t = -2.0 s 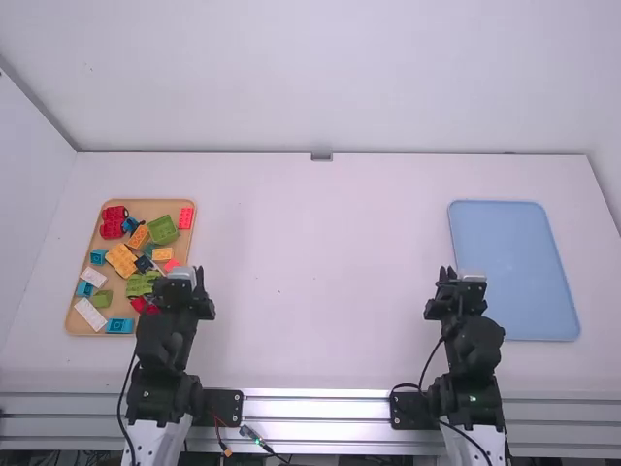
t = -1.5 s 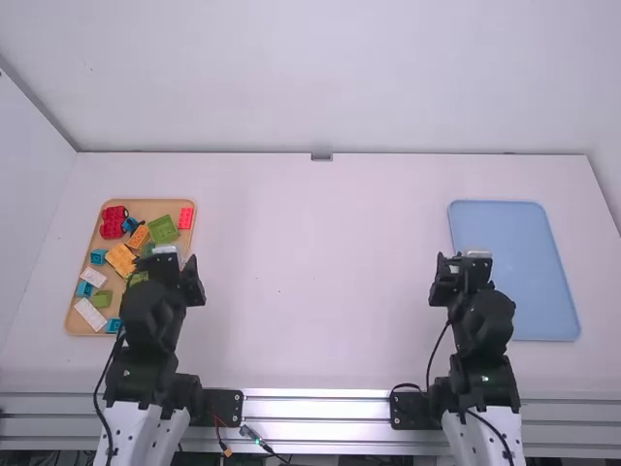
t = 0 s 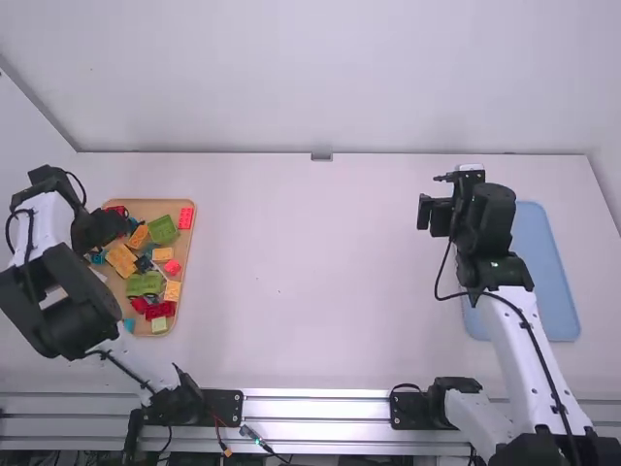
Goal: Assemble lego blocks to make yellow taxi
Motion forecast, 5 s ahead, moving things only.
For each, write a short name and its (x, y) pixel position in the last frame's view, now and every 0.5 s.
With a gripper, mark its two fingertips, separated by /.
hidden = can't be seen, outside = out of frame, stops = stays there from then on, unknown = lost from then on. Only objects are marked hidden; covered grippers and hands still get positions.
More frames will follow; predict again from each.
yellow wheeled car base: (122, 260) (122, 260) (125, 263) (134, 255) (146, 240) (222, 226) (304, 256) (312, 286) (311, 290) stops
robot's left gripper: (89, 261)/(123, 234) (100, 268)/(132, 244) (112, 277)/(140, 258) (121, 278)/(139, 265) (110, 260)/(129, 248) (205, 219)/(225, 223) (286, 257)/(293, 276) (299, 280)/(300, 300) (297, 276)/(299, 311) (263, 230)/(277, 266) (166, 235)/(206, 233)

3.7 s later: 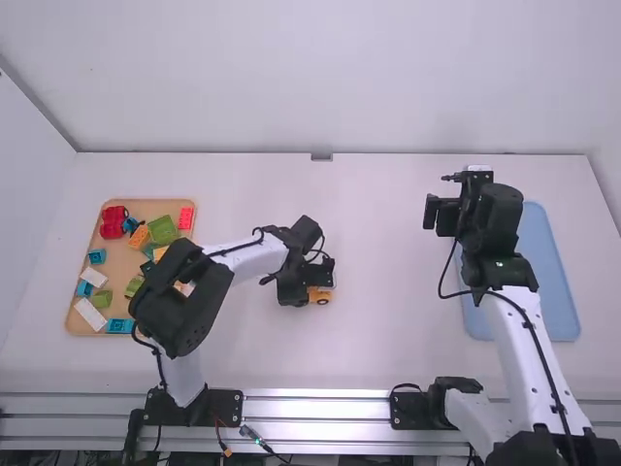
robot's left gripper: (298, 283)/(299, 304) (291, 272)/(294, 308) (209, 198)/(244, 218) (160, 254)/(194, 250) (157, 290)/(187, 284) (156, 293)/(181, 289) (155, 285)/(181, 281) (161, 291)/(186, 287) (160, 295)/(181, 293) (156, 295)/(176, 292) (158, 300)/(177, 296)
robot's right gripper: (429, 196)/(475, 195) (429, 196)/(476, 195) (429, 196)/(475, 194) (429, 193)/(476, 192) (423, 187)/(470, 186) (413, 185)/(459, 181) (413, 185)/(459, 181) (413, 185)/(459, 181) (411, 186)/(456, 181) (401, 184)/(446, 177) (402, 185)/(447, 178)

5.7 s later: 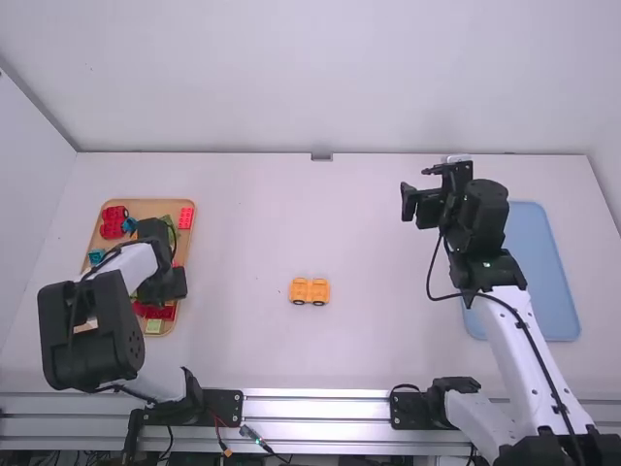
small yellow brick: (170, 294) (170, 294) (170, 294) (169, 294) hidden hidden (299, 225) (311, 226) (315, 228) (315, 229) (320, 226)
robot's left gripper: (156, 300)/(176, 296) (159, 301)/(175, 298) (161, 302)/(173, 300) (156, 296)/(168, 294) (155, 262)/(168, 260) (250, 223)/(261, 228) (302, 224)/(309, 233) (311, 227)/(316, 236) (316, 232)/(320, 241) stops
robot's right gripper: (402, 185)/(447, 178) (402, 185)/(447, 178) (401, 185)/(446, 178) (400, 186)/(445, 178) (388, 184)/(432, 175) (343, 202)/(377, 184) (345, 226)/(347, 194) (325, 238)/(319, 211) (323, 238)/(317, 215) (317, 236)/(313, 222) (316, 235)/(313, 226)

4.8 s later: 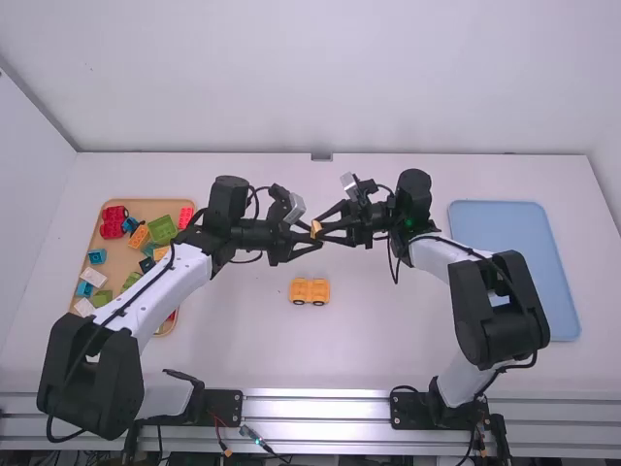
small yellow brick: (315, 229) (327, 222) (343, 228) (363, 256) (365, 278) (361, 286) (365, 294) stops
robot's left gripper: (318, 234)/(321, 244) (313, 224)/(324, 256) (262, 226)/(294, 243) (242, 197)/(281, 209) (242, 196)/(281, 206) (243, 198)/(282, 207) (243, 199)/(281, 208) (242, 199)/(281, 208) (243, 199)/(281, 208) (241, 201)/(279, 216) (288, 232)/(296, 272)
robot's right gripper: (316, 234)/(313, 226) (315, 231)/(313, 223) (341, 223)/(347, 222) (360, 248)/(371, 251) (369, 267)/(374, 277) (369, 279)/(372, 290) (369, 288)/(372, 299) (367, 276)/(375, 313) (350, 235)/(381, 259) (358, 227)/(389, 205) (360, 264)/(360, 224)

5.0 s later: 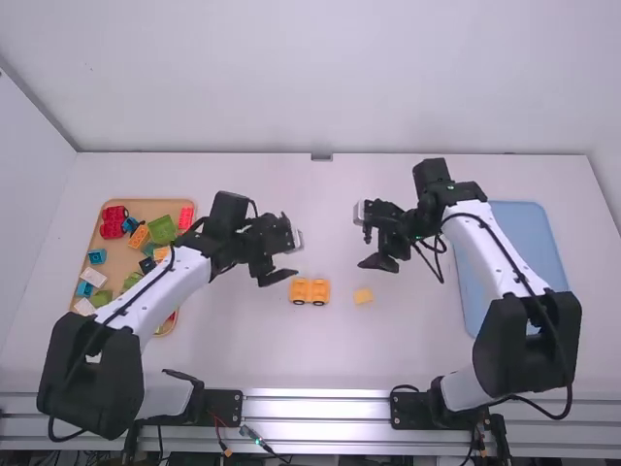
small yellow brick: (363, 296) (363, 296) (363, 296) (363, 295) (363, 295) (361, 295) (353, 284) (339, 270) (327, 277) (322, 286) (320, 287)
robot's left gripper: (288, 232)/(296, 272) (306, 266)/(303, 307) (310, 267)/(306, 306) (310, 269)/(306, 307) (309, 269)/(306, 308) (308, 270)/(304, 308) (308, 273)/(305, 311) (309, 272)/(305, 310) (310, 270)/(307, 308) (312, 273)/(308, 309) (312, 277)/(309, 305)
robot's right gripper: (360, 264)/(360, 224) (364, 272)/(362, 230) (360, 297)/(360, 259) (363, 311)/(358, 279) (361, 304)/(358, 287) (361, 302)/(359, 292) (354, 285)/(352, 276) (343, 264)/(342, 254) (327, 286)/(327, 276) (319, 290)/(319, 280) (320, 293)/(320, 283)

